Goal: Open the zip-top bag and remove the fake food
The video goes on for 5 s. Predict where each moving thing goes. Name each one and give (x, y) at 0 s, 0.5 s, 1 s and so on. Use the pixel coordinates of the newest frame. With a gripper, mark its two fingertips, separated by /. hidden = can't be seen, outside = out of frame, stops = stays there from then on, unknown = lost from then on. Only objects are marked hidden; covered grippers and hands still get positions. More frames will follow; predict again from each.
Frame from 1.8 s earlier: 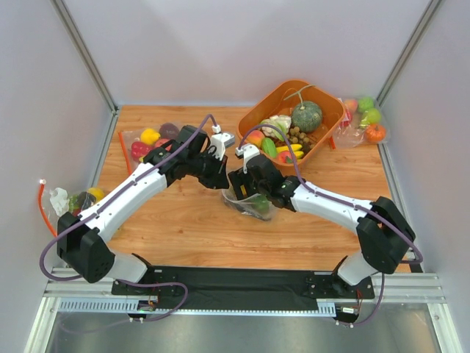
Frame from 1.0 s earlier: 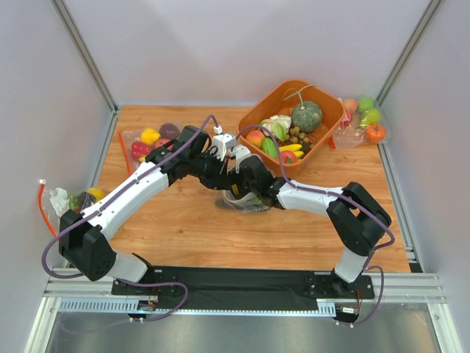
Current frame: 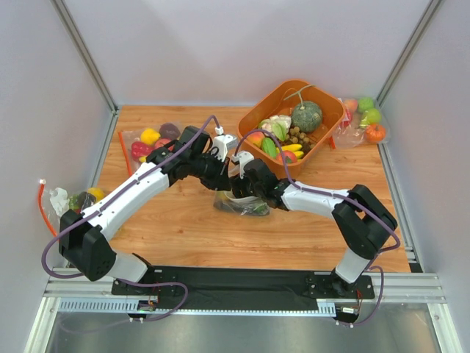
clear polka-dot zip-top bag: (241, 196) (247, 198) (252, 200) (253, 203) (251, 202) (248, 198) (243, 198) (242, 199) (242, 200) (242, 201) (249, 197)
green bell pepper: (256, 204) (260, 208) (265, 212) (267, 214) (263, 209) (257, 200) (248, 200) (245, 199) (244, 199) (244, 199) (245, 191)
grey toy fish: (236, 207) (242, 208) (247, 211) (248, 213) (247, 212) (243, 209) (240, 208) (239, 210) (239, 212) (238, 212) (247, 209)
yellow-green mango: (231, 193) (239, 193) (243, 191) (246, 191) (244, 191) (245, 189) (240, 187) hidden hidden hidden hidden
robot's right gripper: (234, 195)/(247, 188) (239, 196)/(257, 184) (253, 207)/(270, 196) (257, 214)/(274, 204) (255, 214)/(271, 205) (245, 202)/(261, 196) (238, 196)/(254, 195) (232, 195)/(252, 190) (232, 198)/(253, 191) (235, 205)/(252, 199) (237, 192)/(255, 187)

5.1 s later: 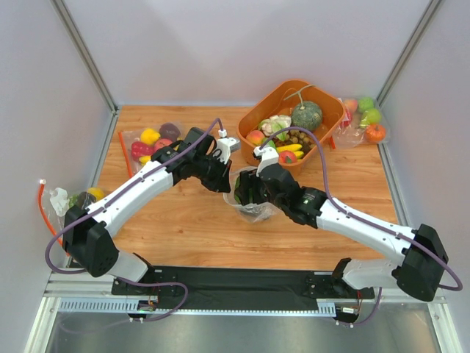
clear polka-dot zip-top bag: (250, 196) (250, 201) (248, 209) (248, 209) (248, 209) (248, 209) (248, 209) (248, 209) (248, 208) (249, 201) (247, 197)
green bell pepper: (245, 190) (243, 184) (240, 180) (283, 154) (294, 133) (288, 136) (283, 142) stops
yellow-green mango: hidden hidden (258, 201) (259, 200) (259, 200) (259, 200) (259, 200) (259, 200) (259, 199) (253, 190) (242, 184)
robot's right gripper: (237, 191)/(255, 185) (237, 183)/(253, 180) (233, 182)/(246, 177) (274, 157)/(291, 154) (288, 132)/(306, 133) (287, 129)/(309, 129) (286, 124)/(309, 122) (239, 179)/(250, 171) (229, 206)/(239, 200) (243, 199)/(256, 193) (239, 203)/(253, 196)

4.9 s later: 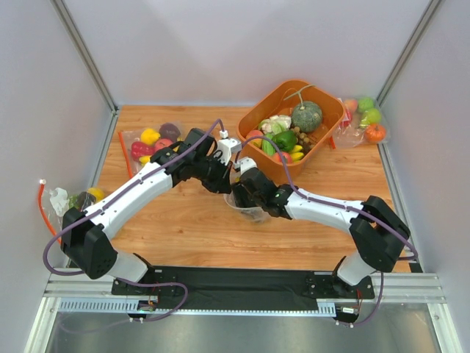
clear polka-dot zip-top bag: (248, 197) (247, 196) (246, 197) (246, 196) (247, 189) (245, 187) (239, 193) (237, 196) (238, 196) (242, 199) (243, 198)
grey toy fish: (245, 201) (245, 201) (247, 203) (250, 201) (252, 195) (252, 194) (248, 206) (248, 211) (248, 218) (269, 177) (292, 122)
yellow-green mango: (242, 184) (239, 183) (241, 185) (246, 187) (249, 187) (246, 189) hidden hidden (244, 201) stops
robot's left gripper: (231, 192)/(231, 192) (231, 193)/(231, 193) (230, 192)/(230, 192) (227, 190)/(227, 190) (228, 191)/(228, 191) (222, 186)/(222, 186) (218, 185)/(218, 185) (216, 184)/(216, 184) stops
robot's right gripper: (239, 202)/(253, 195) (237, 208)/(251, 201) (242, 206)/(243, 206) (248, 203)/(249, 203) (249, 193)/(250, 193) (247, 187)/(247, 187) (248, 211)/(249, 211) (253, 216)/(254, 216) (256, 226)/(256, 226) (282, 182)/(283, 182) (306, 122)/(306, 122)

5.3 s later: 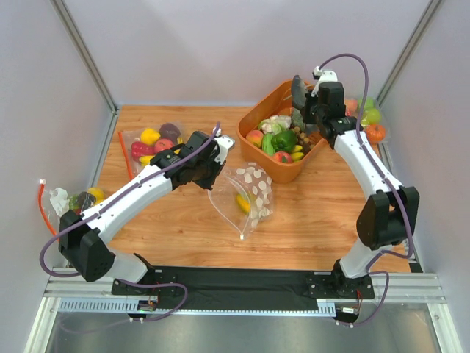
clear polka-dot zip-top bag: (243, 199) (243, 199) (243, 199) (241, 199) (241, 198) (241, 191) (241, 185) (241, 181) (241, 178) (242, 179) (243, 182)
grey toy fish: (303, 101) (297, 118) (295, 124) stops
yellow-green mango: (244, 202) (244, 202) (243, 202) hidden hidden (243, 188) (241, 186) (236, 183) (234, 181) stops
robot's left gripper: (214, 182)/(214, 182) (214, 182)/(214, 182) (214, 182)/(214, 182) (213, 181)/(213, 181) (214, 181)/(214, 181) (216, 183)/(216, 183) (220, 185)/(220, 185) stops
robot's right gripper: (306, 111)/(307, 111) (296, 117)/(319, 118) (289, 120)/(312, 118) (232, 183)/(239, 177) (217, 211)/(224, 204) (235, 201)/(247, 195) (231, 194)/(246, 187) (230, 184)/(248, 176) (224, 181)/(242, 171) (231, 193)/(247, 183) (237, 192)/(249, 186)

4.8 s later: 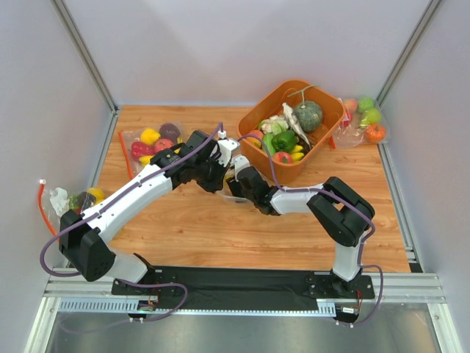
clear polka-dot zip-top bag: (242, 180) (244, 184) (251, 195) (259, 206) (251, 201) (250, 203) (251, 202) (251, 202) (250, 202) (245, 202) (232, 202)
yellow-green mango: (234, 180) (234, 176) (238, 180) (241, 185) (245, 176) (268, 148) (299, 120) (304, 126) (302, 143) stops
robot's left gripper: (222, 188)/(222, 188) (221, 187)/(221, 187) (219, 186)/(219, 186) (225, 188)/(225, 188) (221, 186)/(221, 186) (221, 186)/(221, 186) (220, 185)/(220, 185) (220, 185)/(220, 185) (214, 182)/(225, 191) (199, 188)/(214, 199) (174, 166)/(198, 175)
robot's right gripper: (235, 191)/(246, 185) (233, 185)/(244, 179) (238, 202)/(248, 194) (240, 202)/(249, 194) (236, 193)/(243, 185) (264, 155)/(276, 149) (295, 136)/(309, 136) (296, 132)/(315, 133) (295, 133)/(319, 134) (300, 145)/(325, 146) (310, 154)/(337, 154)

